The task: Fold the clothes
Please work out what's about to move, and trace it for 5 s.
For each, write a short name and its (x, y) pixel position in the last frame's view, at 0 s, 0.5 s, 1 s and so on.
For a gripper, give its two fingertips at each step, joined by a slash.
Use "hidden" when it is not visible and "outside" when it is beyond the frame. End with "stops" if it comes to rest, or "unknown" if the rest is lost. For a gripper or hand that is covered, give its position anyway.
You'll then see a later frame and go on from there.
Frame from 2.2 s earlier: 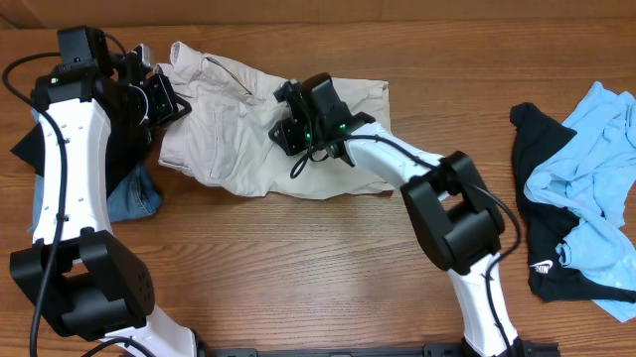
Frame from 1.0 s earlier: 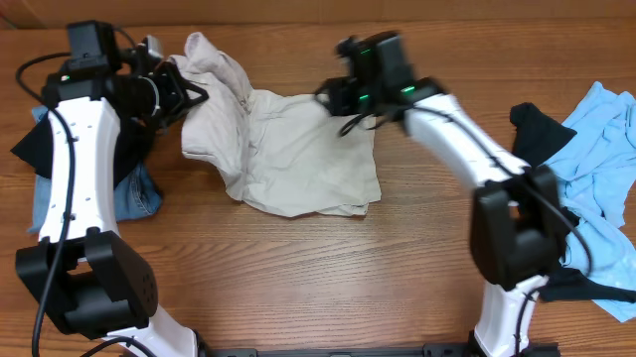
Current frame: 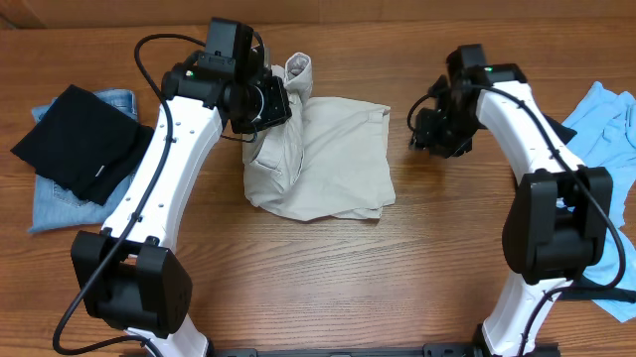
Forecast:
beige shorts: (315, 152) (315, 152) (315, 150) (316, 149) (319, 149) (322, 158) (323, 158) (330, 159) (331, 160) (332, 160) (337, 166)
robot's left gripper: (286, 114)/(289, 113) (286, 114)/(290, 112) (287, 114)/(290, 113) (285, 106)/(287, 105) (299, 107)/(301, 107) (321, 124)/(323, 123) (327, 125)/(329, 124) (330, 127)/(359, 119) (289, 100)/(306, 95) (293, 88)/(310, 88) (289, 121)/(303, 122)
robot's right gripper: (410, 147)/(430, 151) (387, 170)/(403, 171) (368, 181)/(383, 179) (369, 186)/(384, 185) (369, 186)/(384, 185) (370, 189)/(385, 188) (375, 185)/(390, 185) (401, 142)/(417, 143) (388, 148)/(402, 148) (341, 181)/(354, 178) (358, 208)/(377, 205)

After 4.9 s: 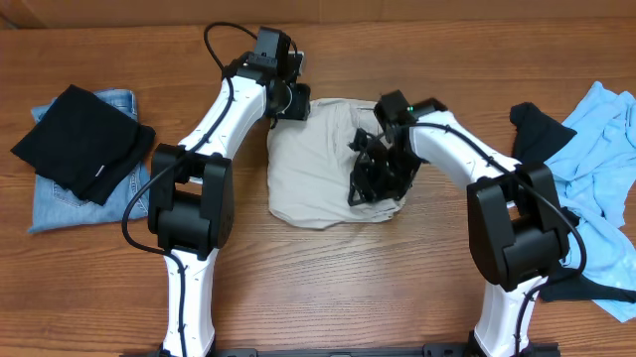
beige shorts: (334, 164) (348, 175) (351, 173) (351, 173) (351, 173) (352, 175) (292, 153) (198, 143) (136, 143) (105, 141) (95, 149)
robot's left gripper: (291, 111)/(308, 112) (289, 168)/(289, 168) (281, 139)/(302, 136) (301, 116)/(340, 122) (304, 128)/(340, 136) (336, 144)/(341, 145) (293, 124)/(295, 124) (167, 113)/(169, 113) (102, 99)/(104, 99) (67, 112)/(69, 112) (36, 129)/(41, 128)
robot's right gripper: (353, 206)/(372, 203) (387, 176)/(405, 175) (392, 171)/(411, 168) (393, 171)/(412, 168) (393, 171)/(412, 168) (393, 171)/(414, 168) (418, 120)/(447, 118) (426, 110)/(456, 108) stops

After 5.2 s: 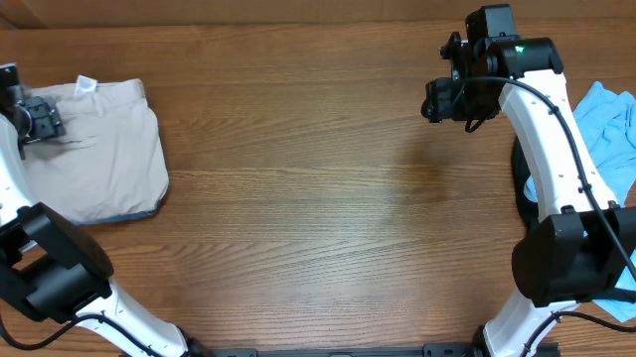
robot's left gripper: (7, 140)/(57, 124) outside/(26, 107) (124, 66)/(175, 56) (197, 92)/(248, 85) (213, 97)/(270, 101) (200, 131)/(262, 139) (120, 215)/(187, 202) (118, 221)/(185, 208) stops
robot's right gripper: (426, 113)/(456, 111) (422, 111)/(460, 109) (414, 83)/(461, 79) (421, 79)/(469, 84) (454, 84)/(505, 98) (454, 137)/(504, 150) (452, 142)/(502, 154) (452, 142)/(502, 154) (452, 142)/(502, 154) (477, 159)/(532, 169) (462, 191)/(512, 191)

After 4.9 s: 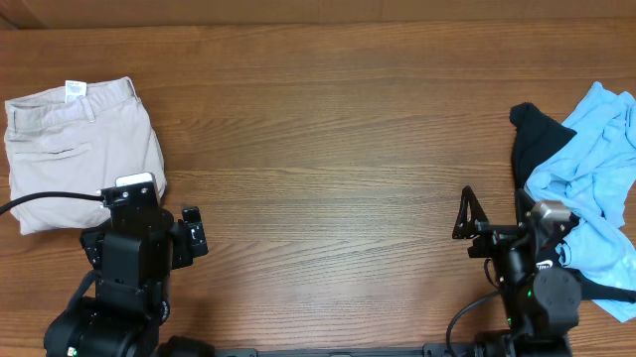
robot's left gripper: (118, 222)/(184, 208) (118, 222)/(184, 208) (118, 222)/(184, 208) (118, 222)/(184, 208) (118, 222)/(184, 208) (124, 230)/(185, 212) (160, 202)/(215, 200) (173, 211)/(225, 209) stops
robot's right gripper: (464, 189)/(514, 191) (459, 195)/(508, 194) (454, 200)/(504, 199) stops

